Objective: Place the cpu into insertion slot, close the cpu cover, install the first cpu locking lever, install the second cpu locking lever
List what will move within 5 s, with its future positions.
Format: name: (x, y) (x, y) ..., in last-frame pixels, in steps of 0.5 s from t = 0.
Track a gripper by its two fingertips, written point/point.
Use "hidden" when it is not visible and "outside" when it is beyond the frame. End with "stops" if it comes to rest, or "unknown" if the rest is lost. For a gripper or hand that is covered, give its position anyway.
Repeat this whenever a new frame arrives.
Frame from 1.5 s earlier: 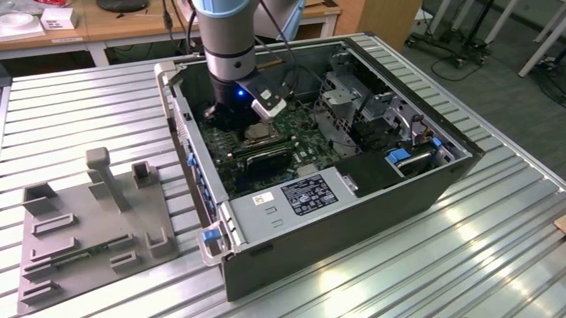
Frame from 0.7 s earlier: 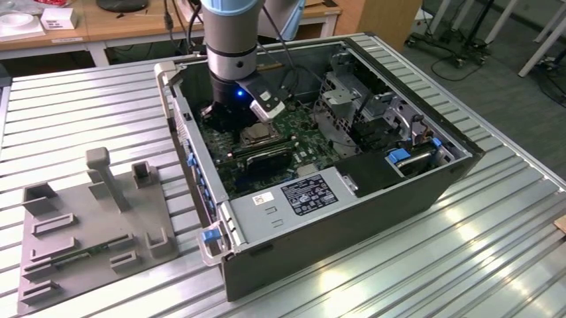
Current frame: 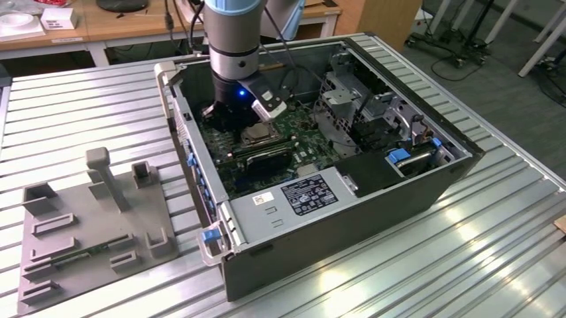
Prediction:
gripper: (239, 143)/(239, 143) (243, 142)/(243, 142) (244, 140)/(244, 140) (244, 138)/(244, 138) (244, 137)/(244, 137) (249, 136)/(249, 136) (256, 134)/(256, 134) (260, 133)/(260, 133) (258, 130)/(258, 130) stops

